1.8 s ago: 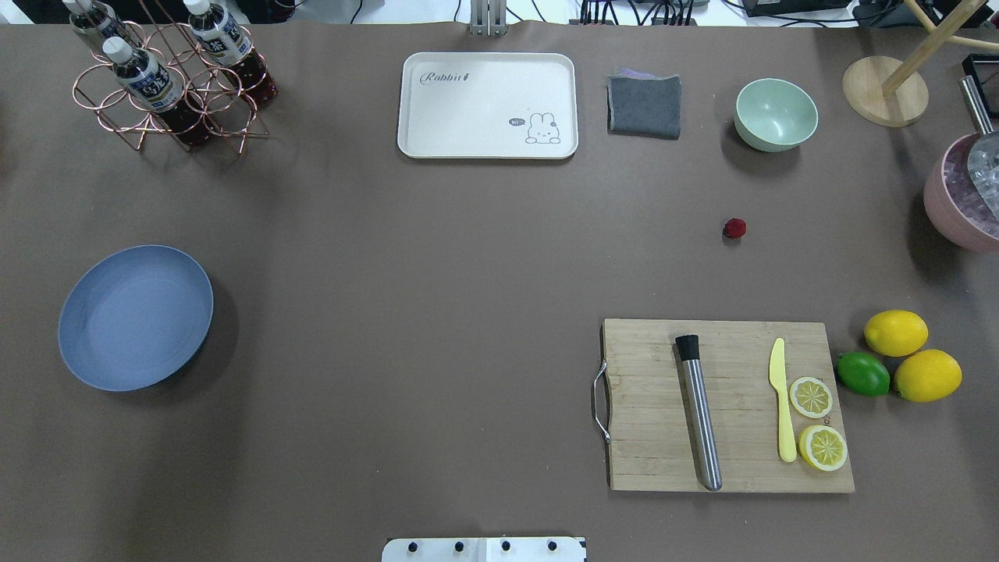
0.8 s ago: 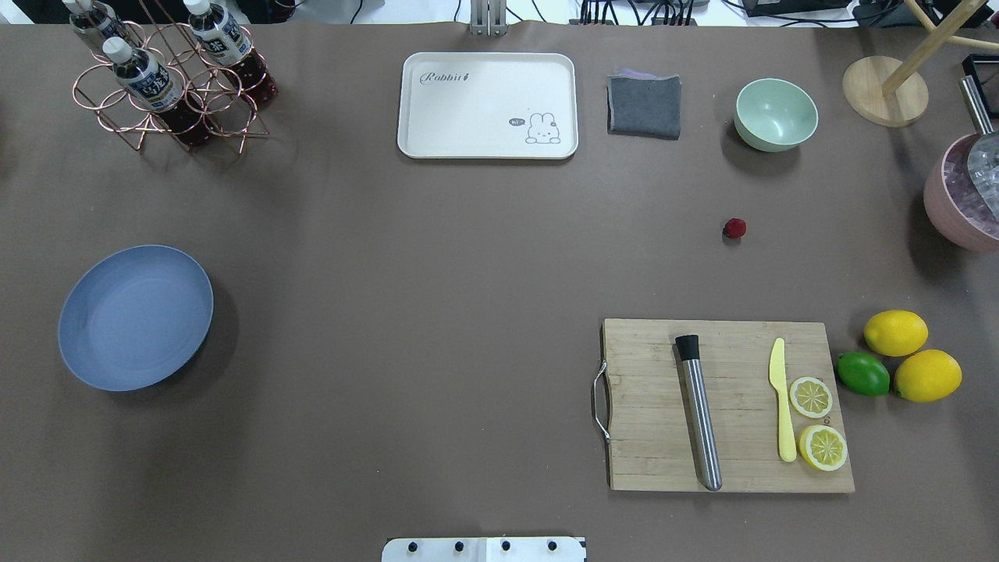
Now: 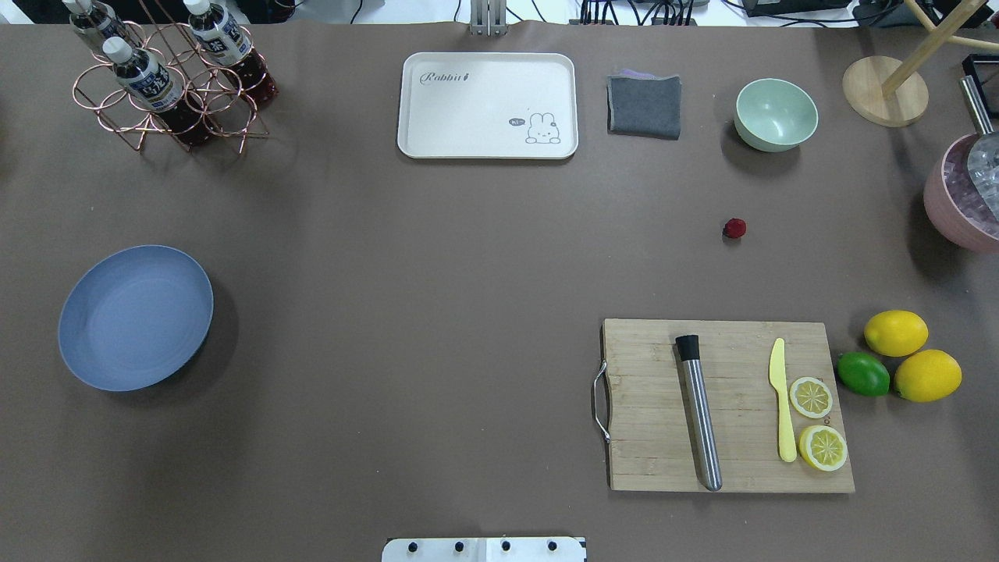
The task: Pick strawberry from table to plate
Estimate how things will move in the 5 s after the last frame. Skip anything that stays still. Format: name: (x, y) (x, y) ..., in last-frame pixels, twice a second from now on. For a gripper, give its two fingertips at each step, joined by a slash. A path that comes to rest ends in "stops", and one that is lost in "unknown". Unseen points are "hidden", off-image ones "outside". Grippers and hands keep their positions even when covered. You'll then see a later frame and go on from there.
blue plate: (136, 317) (136, 317) (136, 317) (136, 317) (136, 317) (136, 317) (136, 317) (136, 317) (136, 317) (145, 320) (170, 314)
robot's left gripper: outside outside outside outside outside outside outside outside/(14, 289) (43, 283)/(90, 292) (85, 290)/(121, 298) (109, 297)/(112, 298)

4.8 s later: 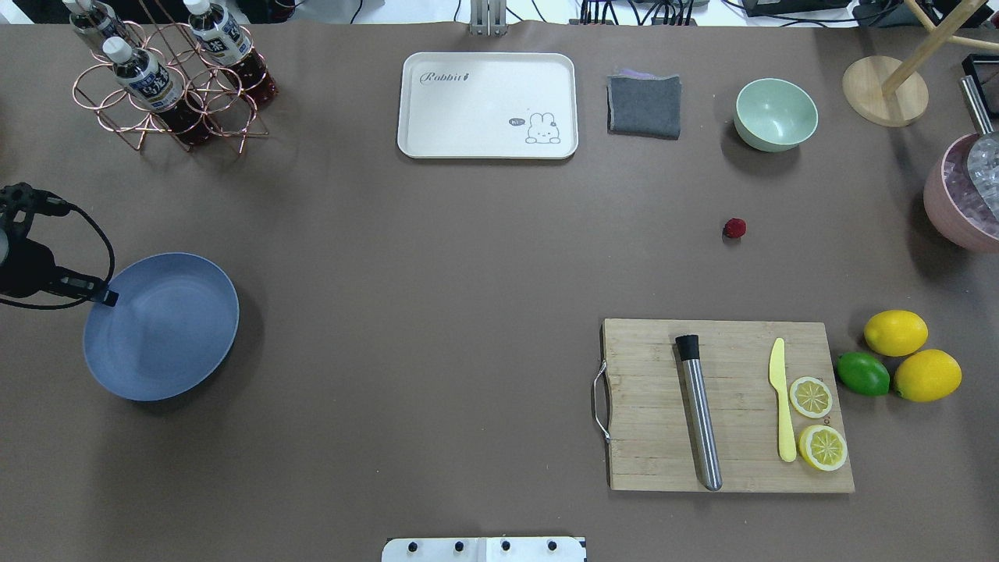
blue plate: (161, 326) (188, 295) (272, 254) (383, 260) (432, 286) (481, 313) (500, 327) stops
red strawberry: (734, 228) (734, 228) (734, 228) (734, 228) (734, 228) (734, 228) (734, 228) (731, 229) (698, 210) (594, 283) (536, 331)
robot's left gripper: (103, 297)/(117, 300) (116, 283)/(118, 283) (196, 250)/(198, 249) (321, 270)/(324, 269) (397, 307)/(400, 306) (421, 327)/(424, 327) (425, 337)/(428, 336) (416, 338)/(437, 332) (369, 310)/(419, 295) (245, 253)/(299, 250) (187, 240)/(242, 242)
robot's right gripper: outside outside outside (944, 222)/(997, 216) (782, 227)/(835, 222) (723, 231)/(774, 222) (707, 234)/(754, 224) (720, 229)/(736, 225) (695, 208)/(712, 206) (591, 275)/(610, 276) (519, 339)/(538, 340)

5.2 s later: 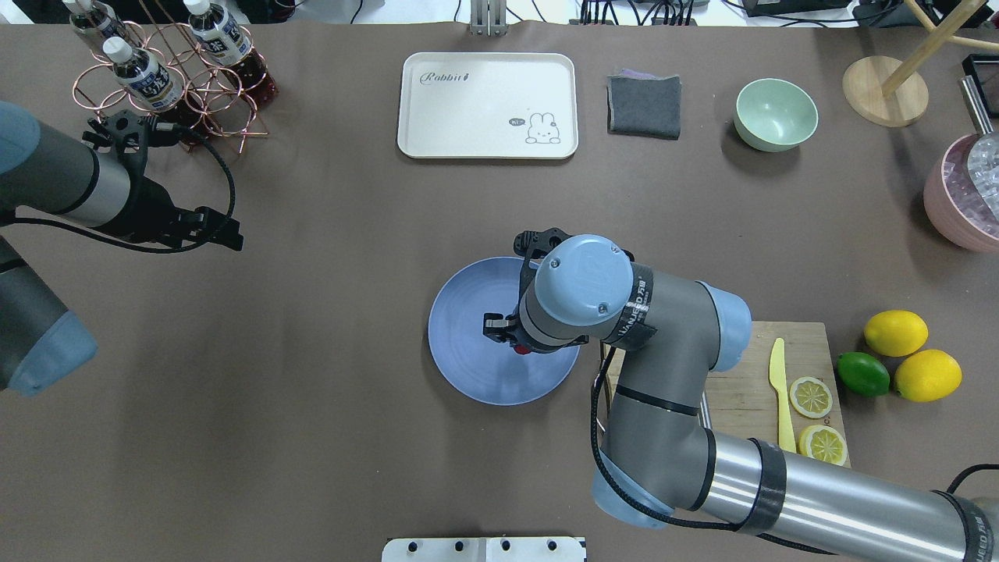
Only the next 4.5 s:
red strawberry: (521, 343) (509, 347) stops
robot's left gripper: (183, 241)/(238, 244) (178, 244)/(234, 246) (177, 246)/(233, 248) (162, 236)/(218, 236) (27, 202)/(85, 205) outside outside outside outside outside
robot's right gripper: (512, 342)/(532, 344) (500, 343)/(519, 345) (488, 337)/(531, 341) (573, 248)/(634, 258) (890, 183)/(945, 171) outside outside stops

